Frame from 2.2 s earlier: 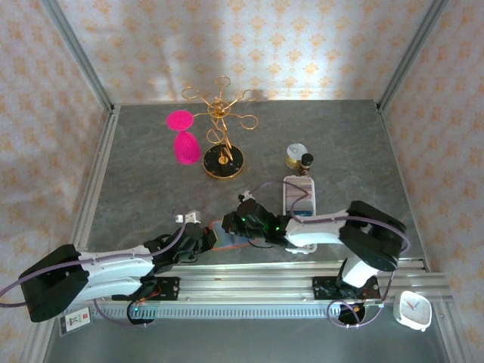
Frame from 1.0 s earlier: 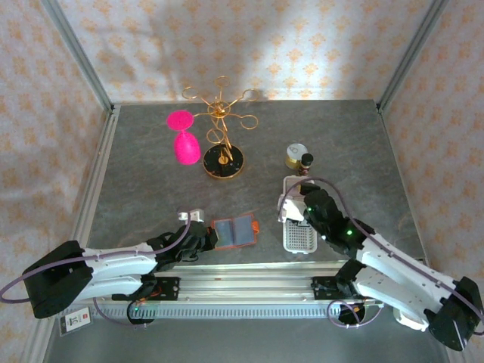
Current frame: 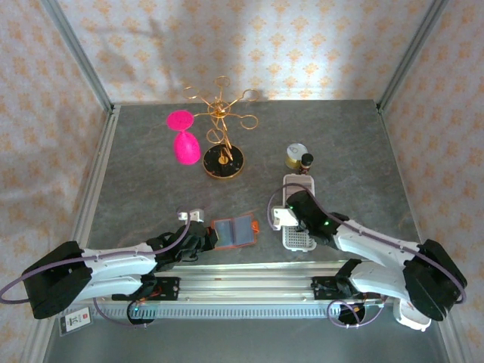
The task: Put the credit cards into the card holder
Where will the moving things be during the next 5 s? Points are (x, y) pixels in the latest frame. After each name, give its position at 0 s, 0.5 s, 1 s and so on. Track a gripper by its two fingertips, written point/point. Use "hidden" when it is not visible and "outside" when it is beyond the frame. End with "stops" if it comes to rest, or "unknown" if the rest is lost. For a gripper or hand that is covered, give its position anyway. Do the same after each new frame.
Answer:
blue credit card: hidden hidden hidden hidden (252, 202) (238, 224) (242, 229) (240, 230) (236, 231) stops
robot's right gripper: (298, 210)/(297, 201) (298, 206)/(298, 203) (301, 209)/(301, 209) (282, 205)/(282, 205) (250, 204)/(251, 204) (241, 227)/(241, 227) (244, 227)/(244, 227) (241, 228)/(241, 228) (237, 230)/(237, 230) (236, 229)/(236, 229) (234, 227)/(242, 228)

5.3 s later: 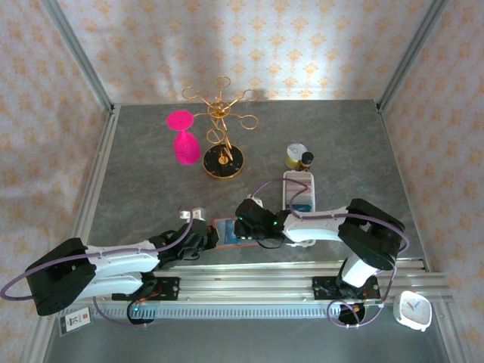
robot's right gripper: (238, 228)/(242, 228) (236, 228)/(238, 228) (231, 228)/(232, 228) (230, 228)/(231, 229) (229, 228)/(232, 229) (231, 223)/(237, 224) (240, 221)/(249, 222) (242, 226)/(251, 228) (239, 227)/(248, 228) (236, 226)/(245, 228) (229, 224)/(237, 227)

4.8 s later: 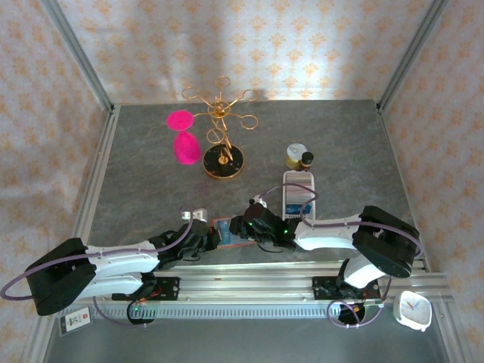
robot's left gripper: (219, 234)/(219, 234) (217, 234)/(217, 234) (212, 233)/(212, 233) (209, 231)/(209, 231) (216, 230)/(216, 229) (214, 226)/(214, 226) (215, 230)/(215, 230) (212, 226)/(214, 225) (207, 233)/(213, 232) (209, 233)/(215, 231) (211, 231)/(217, 230)
robot's right gripper: (232, 225)/(241, 227) (224, 227)/(233, 229) (216, 225)/(226, 228) (220, 228)/(223, 229) (227, 226)/(227, 226) (230, 228)/(230, 228) (235, 213)/(235, 213) (263, 201)/(264, 199) (295, 218)/(306, 192) (297, 214)/(303, 189) (297, 214)/(299, 195)

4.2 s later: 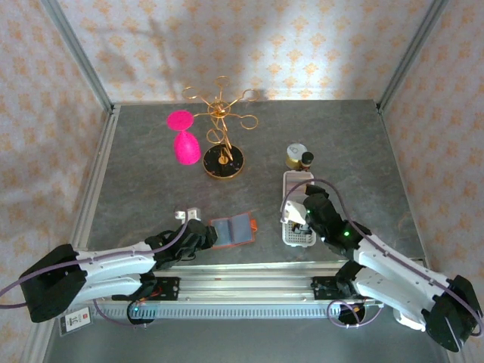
orange card holder: (231, 231) (232, 231) (233, 231) (238, 231) stops
robot's left gripper: (208, 233)/(214, 231) (209, 232)/(216, 231) (211, 231)/(217, 230) (213, 230)/(219, 228) (218, 231)/(223, 230) (218, 229)/(223, 228) (217, 229)/(222, 228) stops
robot's right gripper: (297, 216)/(306, 190) (297, 214)/(300, 192) (297, 213)/(298, 197) (297, 207)/(298, 199) (297, 205)/(298, 201) (298, 204)/(298, 201) (299, 203)/(299, 202) (299, 205)/(299, 203) (297, 208)/(298, 199) (296, 207)/(297, 194) (295, 207)/(298, 182)

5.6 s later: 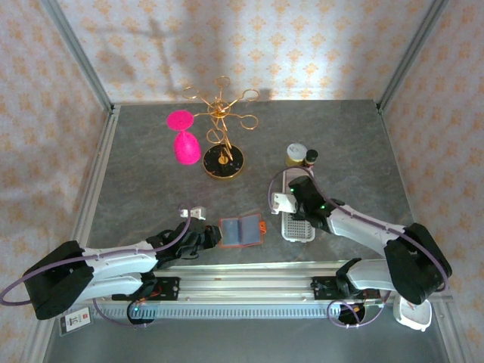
black-capped spice jar: (309, 160) (310, 160) (312, 157) (312, 157) (312, 157) (312, 157) (312, 157) (312, 157) (312, 157) (312, 156) (319, 154)
robot's right gripper: (295, 203)/(296, 193) (295, 200)/(296, 195) (296, 199)/(296, 197) (296, 206)/(296, 206) (298, 207)/(298, 207) (296, 203)/(296, 203) (294, 196)/(294, 194) (291, 203)/(295, 182) (292, 202)/(294, 185) (293, 199)/(294, 191) (293, 196)/(293, 193)

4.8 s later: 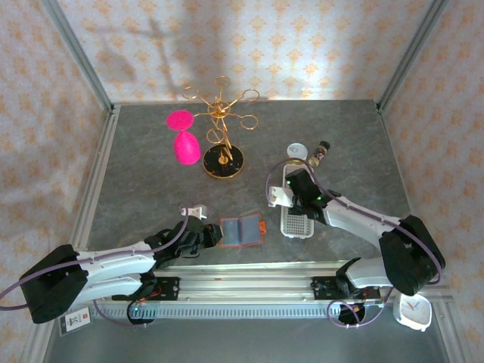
blue credit card: hidden hidden hidden hidden (280, 187) (270, 197) (254, 214) (246, 228) stops
robot's right gripper: (293, 197)/(293, 192) (293, 195)/(293, 194) (293, 196)/(293, 196) (293, 196)/(293, 195) (288, 191)/(288, 191) (274, 181)/(275, 181) (255, 211)/(255, 211) (249, 219)/(249, 219) stops

